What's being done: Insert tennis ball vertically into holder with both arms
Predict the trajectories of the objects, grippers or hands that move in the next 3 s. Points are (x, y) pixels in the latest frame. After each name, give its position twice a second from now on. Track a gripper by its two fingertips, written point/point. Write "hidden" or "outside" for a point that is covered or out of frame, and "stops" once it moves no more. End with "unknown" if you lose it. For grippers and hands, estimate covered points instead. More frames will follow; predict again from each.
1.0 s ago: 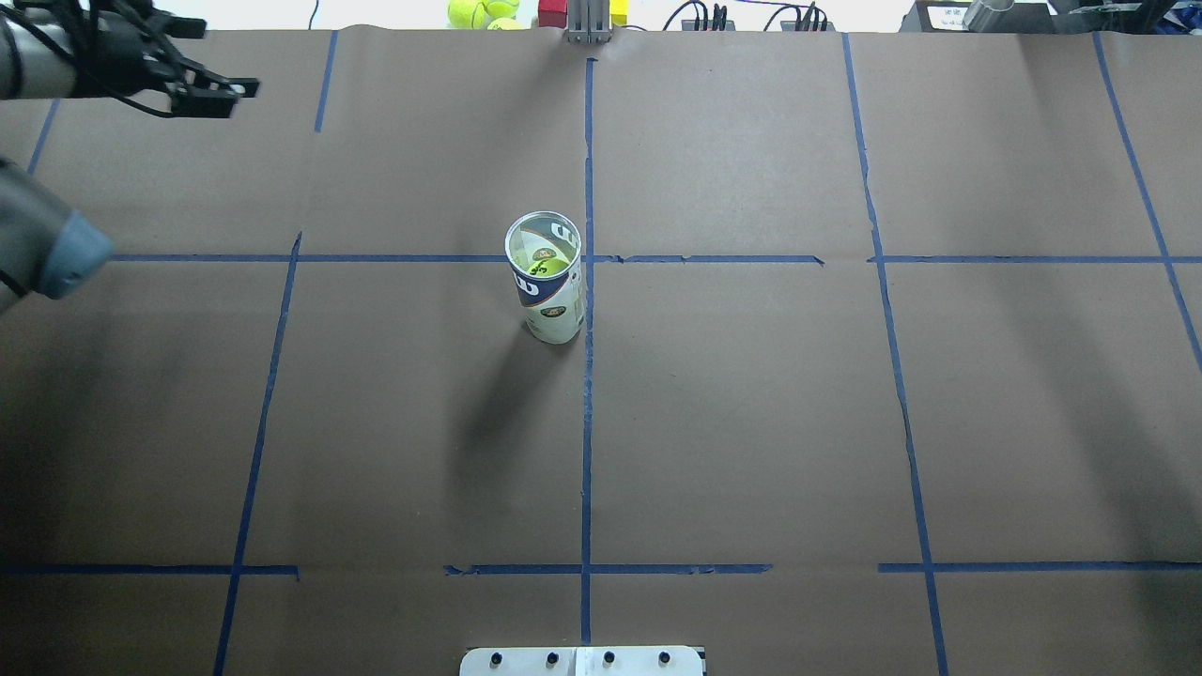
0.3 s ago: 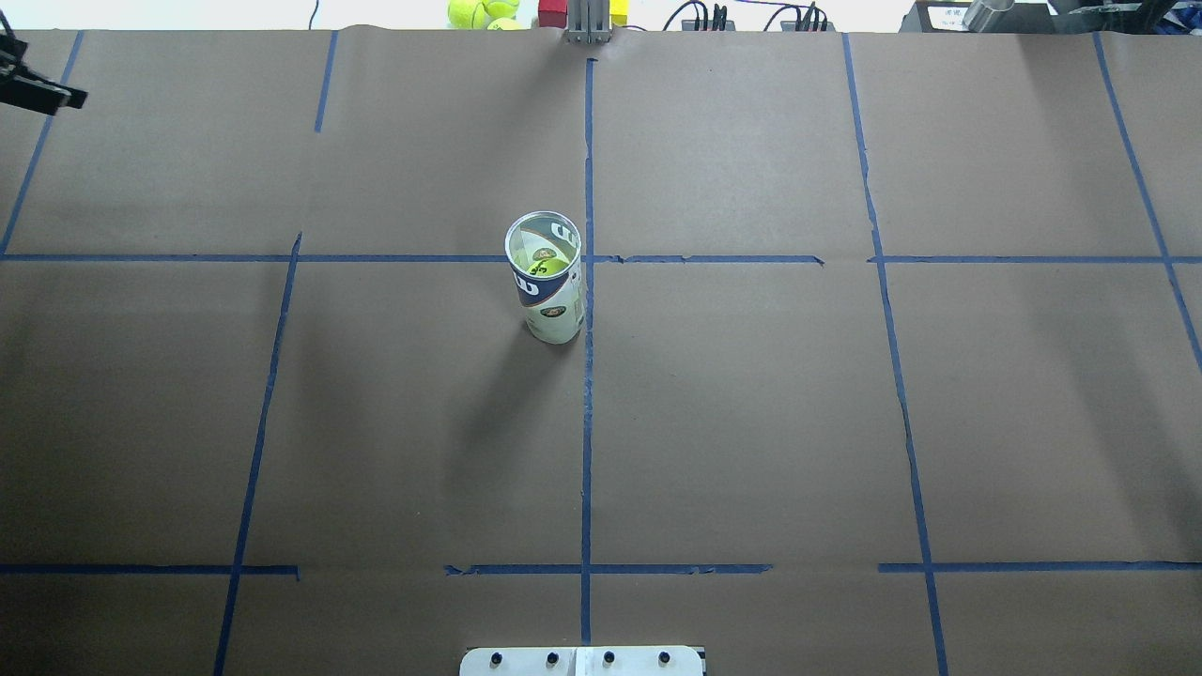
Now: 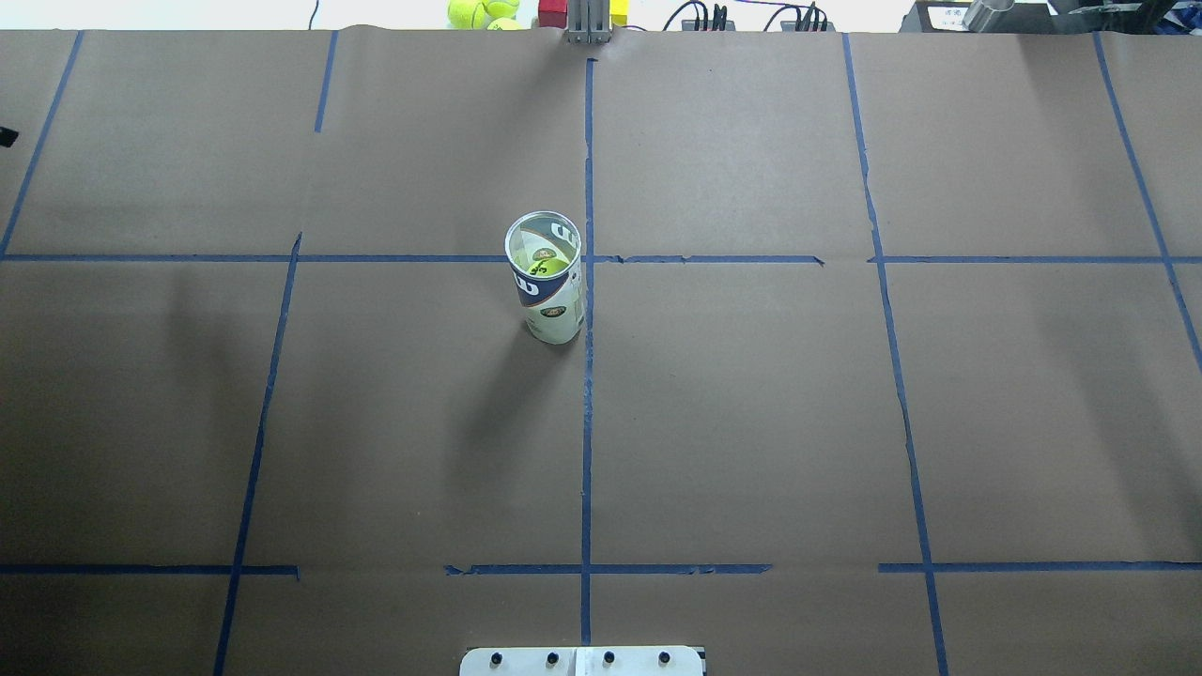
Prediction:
robot's left gripper: outside/(11, 138) outside outside outside outside outside outside

